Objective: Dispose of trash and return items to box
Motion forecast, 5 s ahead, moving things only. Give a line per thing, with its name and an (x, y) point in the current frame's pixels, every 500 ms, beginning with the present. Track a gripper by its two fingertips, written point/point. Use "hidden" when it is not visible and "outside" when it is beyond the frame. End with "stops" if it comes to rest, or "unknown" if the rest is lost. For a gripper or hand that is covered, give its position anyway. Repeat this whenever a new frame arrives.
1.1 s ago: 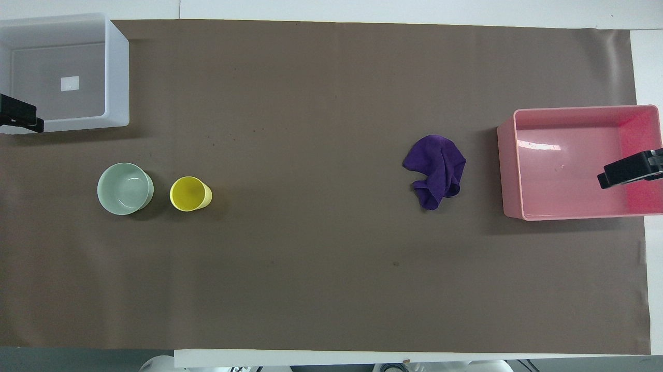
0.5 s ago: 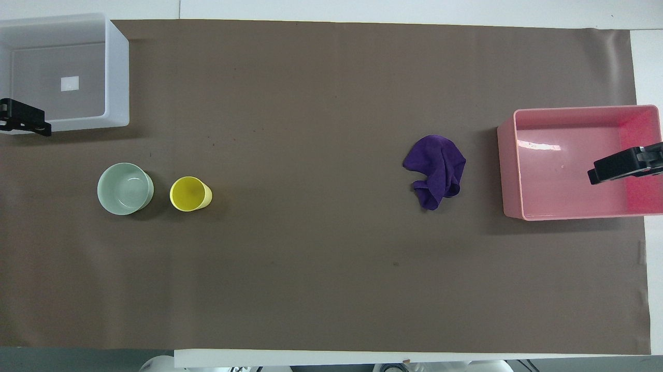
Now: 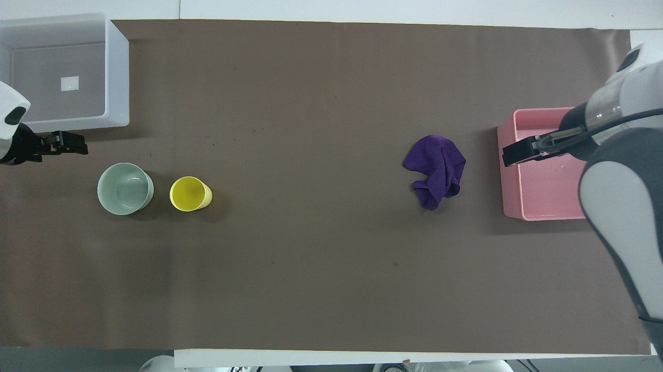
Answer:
pale green bowl: (125, 189) (125, 189) (127, 186) (113, 160) (67, 102) (70, 73) (73, 71) (77, 69) stops
yellow cup: (191, 193) (191, 193) (191, 193) (191, 193) (191, 193) (191, 193) (191, 193) (191, 193) (191, 193) (190, 191) (181, 175)
purple cloth: (435, 169) (435, 169) (435, 169) (436, 168) (439, 162) (471, 142) (562, 146) (581, 167) (568, 172) (558, 175) (551, 177)
robot's left gripper: (81, 148)/(37, 155) (111, 176)/(72, 183) (121, 184)/(99, 189) (100, 178)/(98, 179) (36, 110)/(34, 110) (42, 79)/(41, 80) (49, 68)/(33, 79) (66, 109)/(21, 123) (171, 177)/(132, 187) (176, 190)/(147, 199) (176, 189)/(174, 190)
robot's right gripper: (556, 151)/(508, 161) (460, 159)/(421, 167) (458, 167)/(424, 173) (446, 169)/(431, 172) (443, 164)/(439, 164) (473, 145)/(467, 145) (571, 147)/(566, 147) (590, 169)/(585, 169) (577, 175)/(570, 176) (590, 162)/(557, 165) (559, 147)/(517, 151)

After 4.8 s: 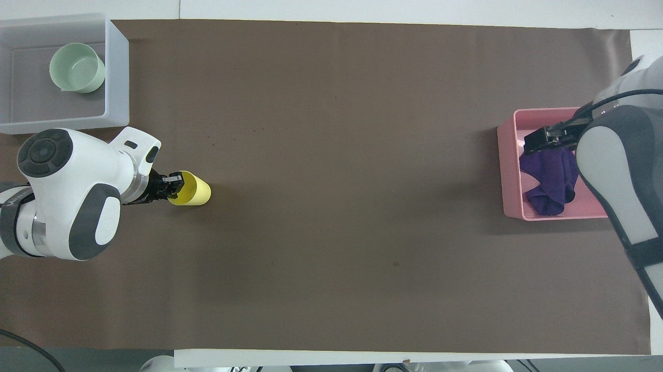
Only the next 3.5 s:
yellow cup: (189, 189) (159, 141) (27, 72) (55, 67) (60, 66) stops
robot's left gripper: (172, 192)/(167, 194) (140, 145)/(138, 146) (1, 82)/outside (35, 75)/(34, 76) (41, 65)/(33, 72) (47, 75)/(10, 98) (91, 157)/(43, 169) (31, 122)/outside
robot's right gripper: (570, 147)/(530, 151) (576, 152)/(528, 157) (601, 156)/(545, 162) (601, 156)/(546, 162) (624, 160)/(564, 167) stops

